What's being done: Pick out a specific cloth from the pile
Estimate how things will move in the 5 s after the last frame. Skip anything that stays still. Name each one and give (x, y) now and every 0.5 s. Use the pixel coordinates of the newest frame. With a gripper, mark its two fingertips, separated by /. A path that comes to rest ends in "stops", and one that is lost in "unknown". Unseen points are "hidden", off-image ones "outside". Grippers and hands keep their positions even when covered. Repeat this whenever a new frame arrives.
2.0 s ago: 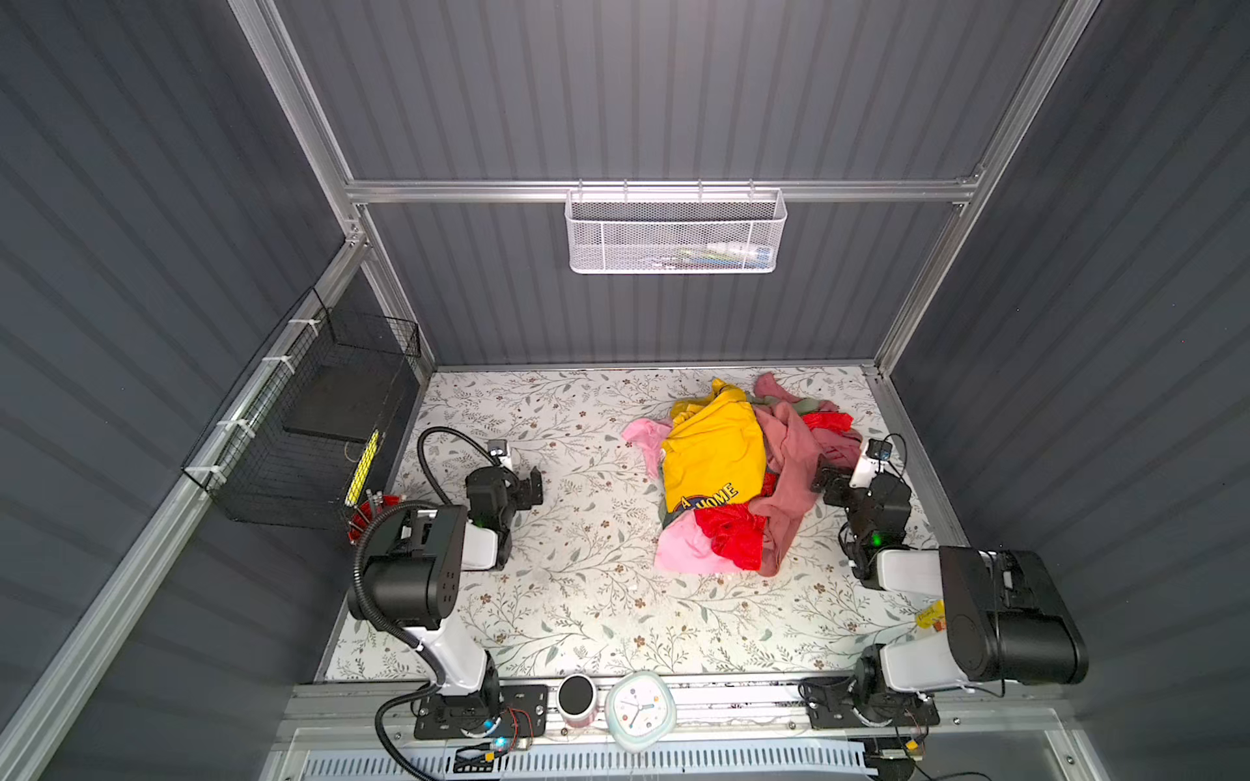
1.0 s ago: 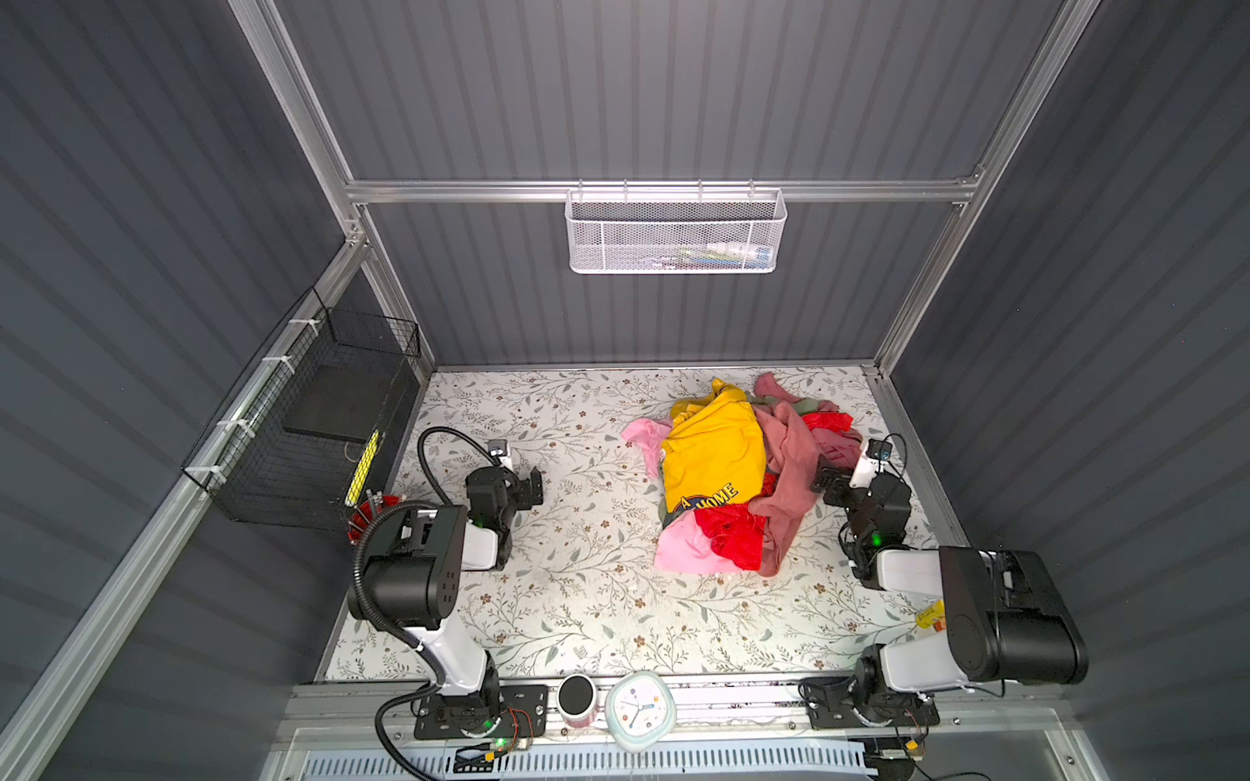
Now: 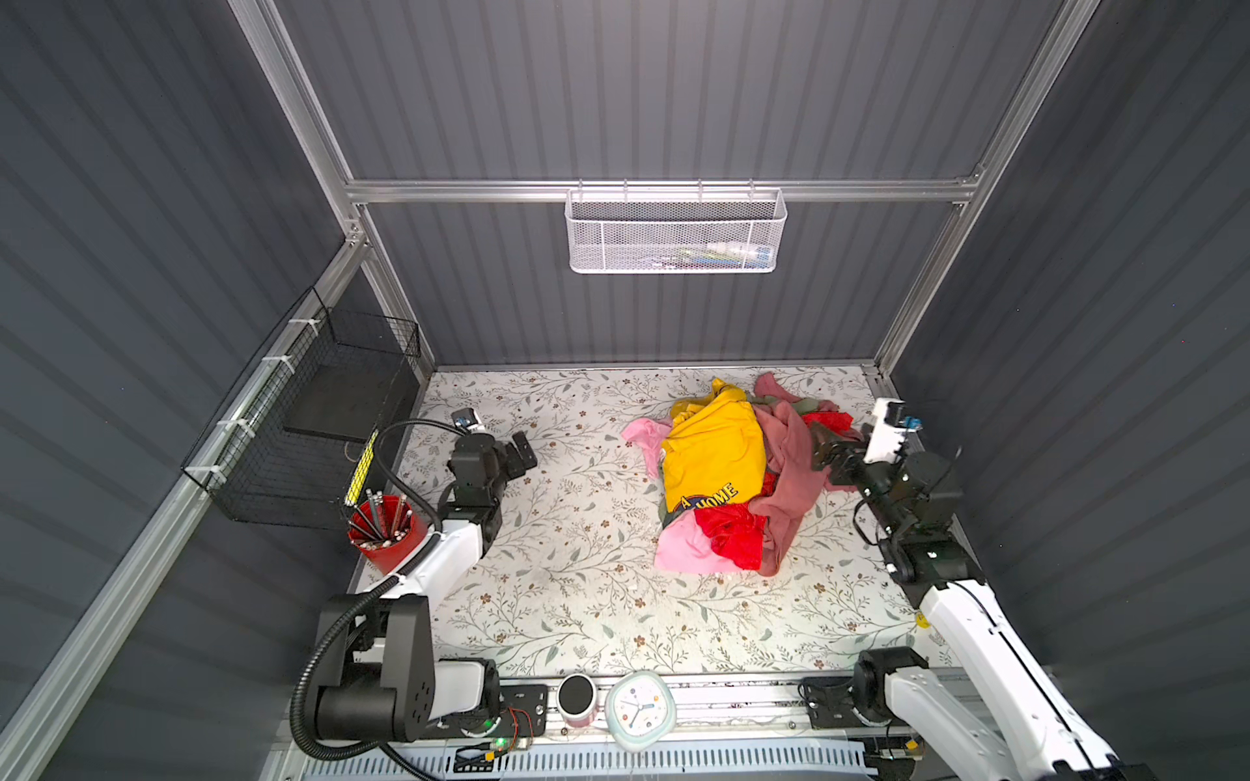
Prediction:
red cloth: (748, 512) (748, 512) (754, 500) (756, 497) (756, 494) (745, 492) (740, 486) (738, 474) (748, 474) (758, 482) (768, 478)
yellow printed shirt: (713, 449) (713, 449) (713, 449) (713, 449) (713, 449) (706, 441) (694, 441) (687, 439) (676, 432) stops
robot's left gripper: (478, 451)/(523, 435) (520, 468)/(564, 458) (525, 470)/(568, 462) (524, 477)/(568, 469) (523, 477)/(567, 468) (521, 479)/(565, 470) (541, 480)/(586, 479) (573, 475)/(618, 483) (653, 469)/(694, 499) (726, 467)/(759, 506) (772, 483)/(772, 484)
robot's right gripper: (813, 424)/(859, 424) (722, 514)/(760, 491) (713, 549)/(733, 522) (721, 549)/(735, 525) (725, 528)/(725, 528) (731, 495)/(731, 494) (751, 453)/(751, 453) (764, 426)/(765, 426) (765, 432)/(765, 432) (773, 447)/(774, 446) (779, 454)/(782, 453)

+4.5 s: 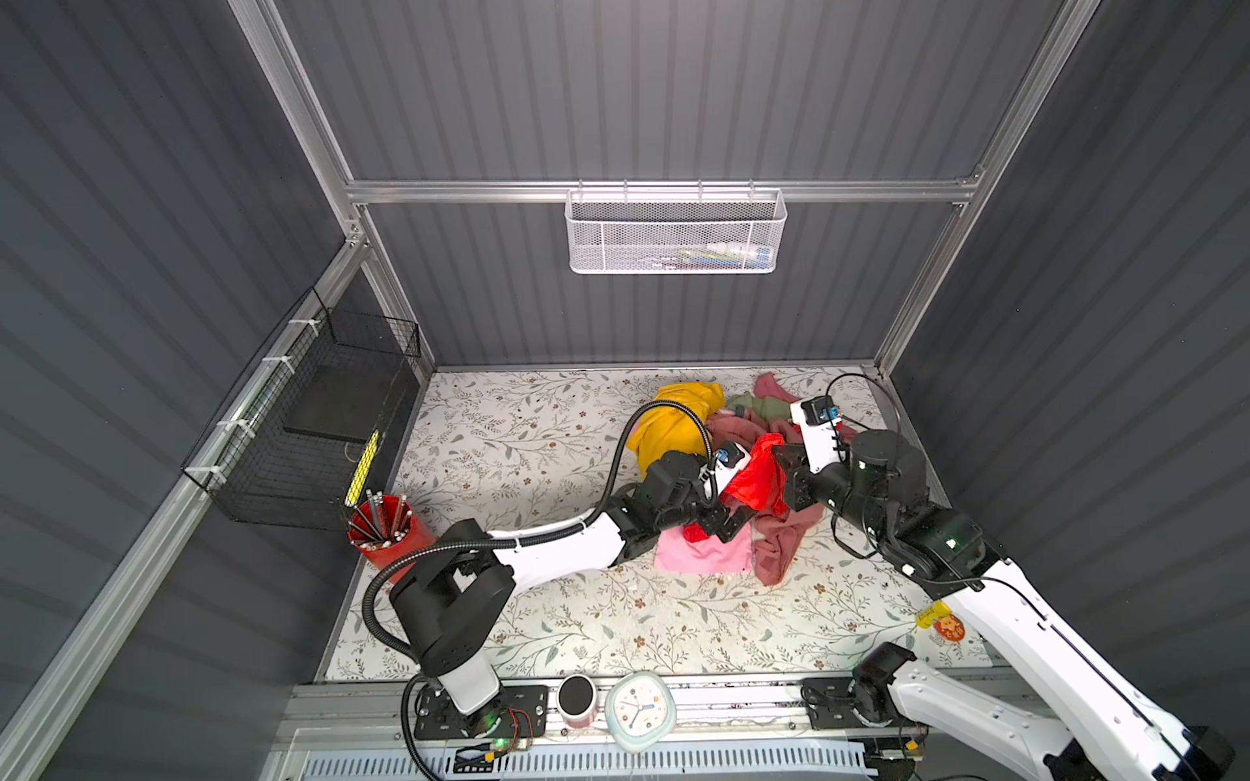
red cloth: (758, 482) (768, 478) (779, 474) (779, 485) (770, 528) (778, 527) (741, 480) (687, 440) (638, 414) (612, 413) (640, 459)
yellow printed shirt: (674, 430) (674, 430) (674, 430) (665, 431) (624, 440) (611, 447) stops
dusty rose garment: (787, 476) (787, 475) (787, 474) (785, 473) (772, 466) (771, 466) (780, 473) (781, 474) (772, 471) (762, 469) (760, 469)
robot's left gripper: (726, 467)/(759, 506) (772, 483)/(772, 484) (778, 488)/(778, 488) (783, 477)/(784, 477) (805, 473)/(805, 473) (811, 457)/(811, 457) (768, 401)/(769, 401) (682, 335)/(683, 335) (611, 294)/(611, 294) (605, 274)/(606, 274) (658, 347)/(659, 347)
robot's right gripper: (773, 447)/(774, 446) (779, 454)/(782, 453) (785, 468)/(830, 471) (801, 474)/(835, 490) (793, 484)/(820, 500) (789, 482)/(816, 500) (787, 483)/(817, 501) (785, 486)/(816, 501) (779, 485)/(812, 497) stops

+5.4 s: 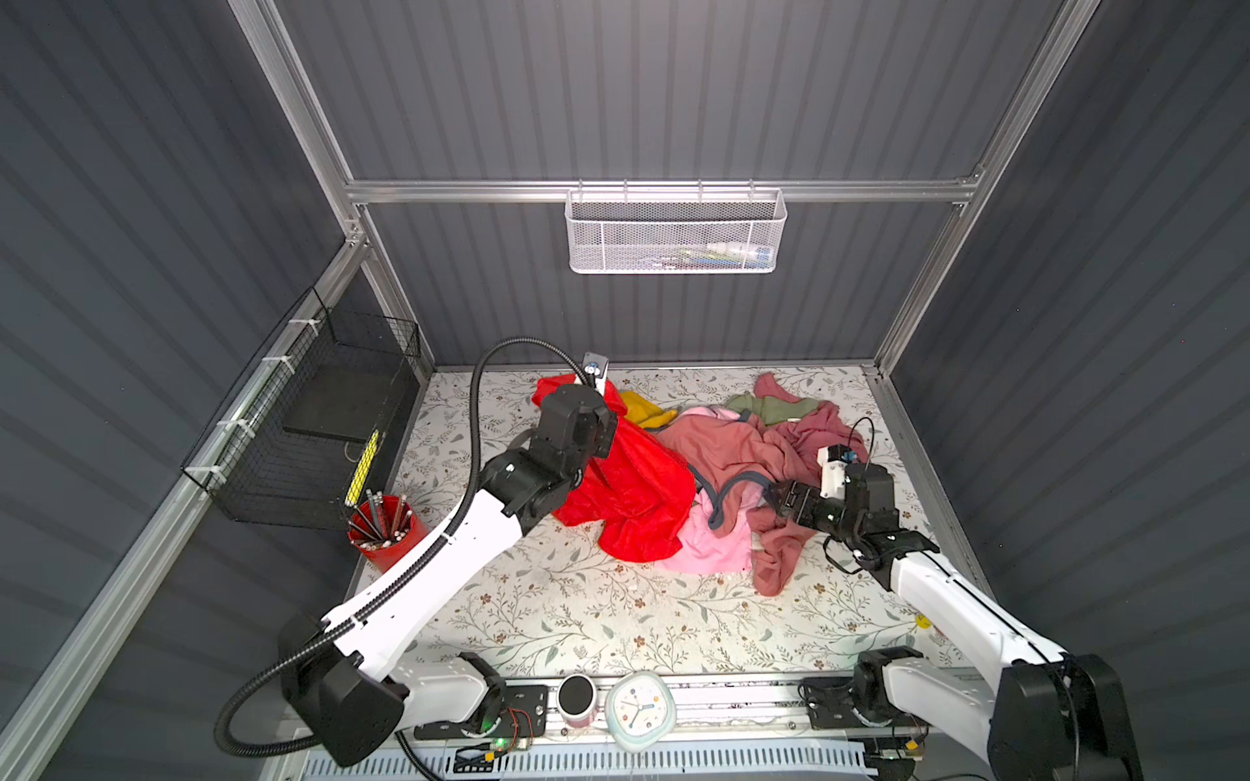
red cloth: (625, 482) (627, 502) (624, 503) (620, 502) (617, 499) (617, 498) (616, 493) (620, 486) (632, 480) (620, 441) (569, 397)
robot's left gripper: (590, 401)/(591, 401) (569, 487)/(570, 487) (612, 501)/(620, 504) (638, 516)/(667, 544) (643, 529)/(667, 556) (636, 521)/(660, 544) (642, 527)/(651, 536) (644, 506)/(644, 506) (621, 464)/(622, 464) (597, 394)/(598, 395) (521, 314)/(522, 314)

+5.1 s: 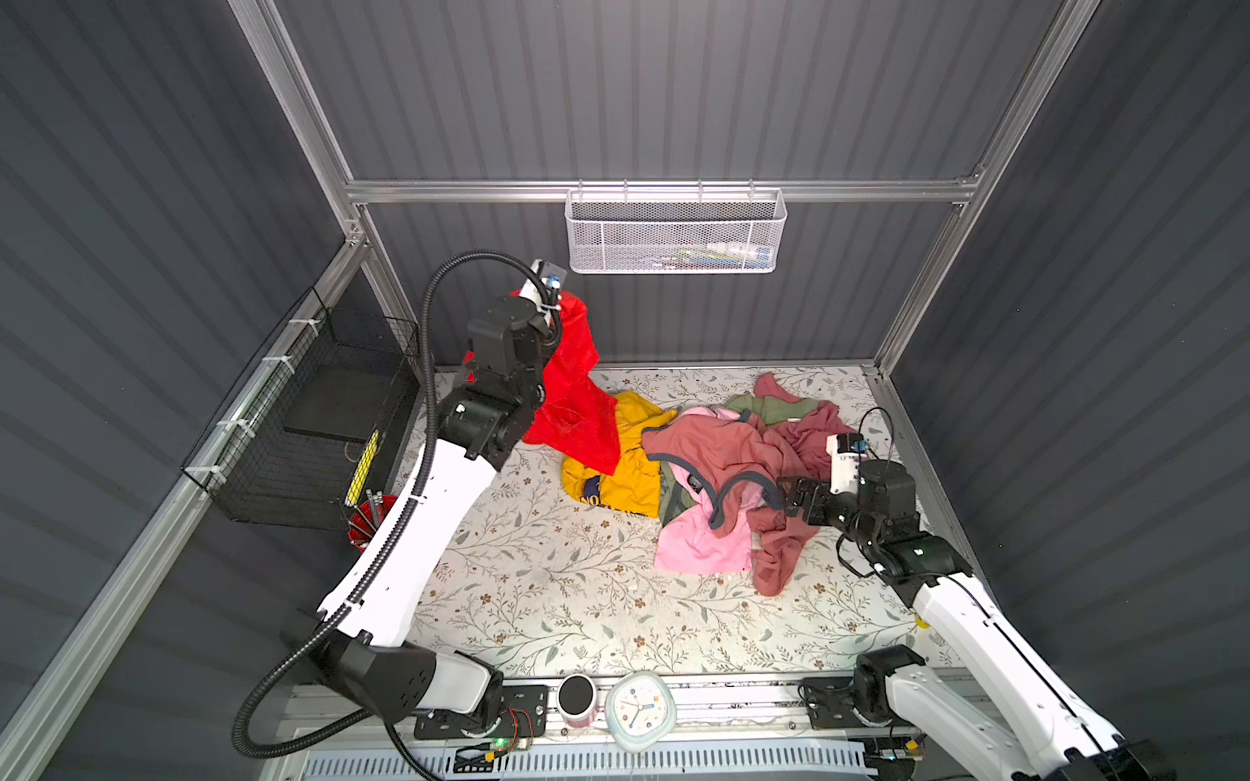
red cloth: (559, 390) (498, 340) (535, 400) (533, 422) (518, 428) stops
yellow printed shirt: (615, 455) (615, 455) (615, 455) (615, 455) (615, 455) (615, 455) (619, 459) (636, 474) (658, 486) stops
light pink cloth: (705, 531) (705, 531) (705, 531) (705, 531) (705, 531) (705, 531) (706, 531) (719, 533) (752, 535) stops
dusty rose garment: (760, 469) (760, 469) (760, 469) (760, 469) (760, 469) (771, 469) (776, 469) (785, 469) (795, 469) stops
robot's left gripper: (507, 306)/(508, 306) (454, 267)/(455, 267) (514, 365)/(514, 365) (507, 418)/(508, 418) (476, 440)/(496, 441) (466, 447)/(501, 444) (465, 443)/(501, 439) (481, 440)/(517, 437) (487, 429)/(525, 429) (501, 424)/(535, 426) (503, 433)/(535, 433)
robot's right gripper: (779, 480)/(820, 482) (776, 481)/(818, 483) (775, 481)/(817, 483) (775, 482)/(814, 482) (723, 464)/(761, 456) (591, 463)/(623, 445) (610, 471)/(626, 457) (664, 481)/(666, 480) (693, 489)/(695, 487) (690, 494)/(705, 485) (679, 462)/(721, 443)

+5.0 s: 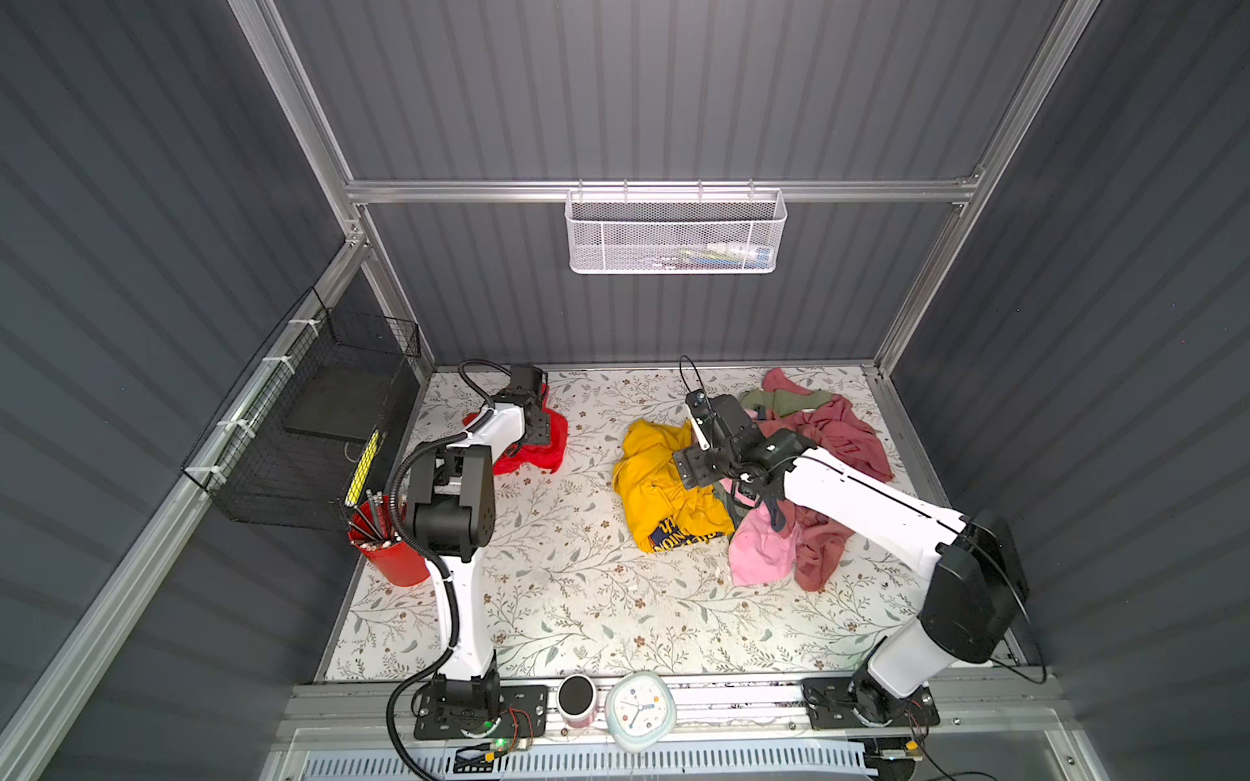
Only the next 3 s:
robot's left gripper: (503, 433)/(535, 433) (494, 427)/(540, 427) (492, 458)/(542, 453) (480, 475)/(530, 468) stops
robot's right gripper: (679, 462)/(721, 443) (727, 466)/(775, 448) (797, 481)/(850, 475) (808, 478)/(859, 480) (815, 460)/(862, 463) stops

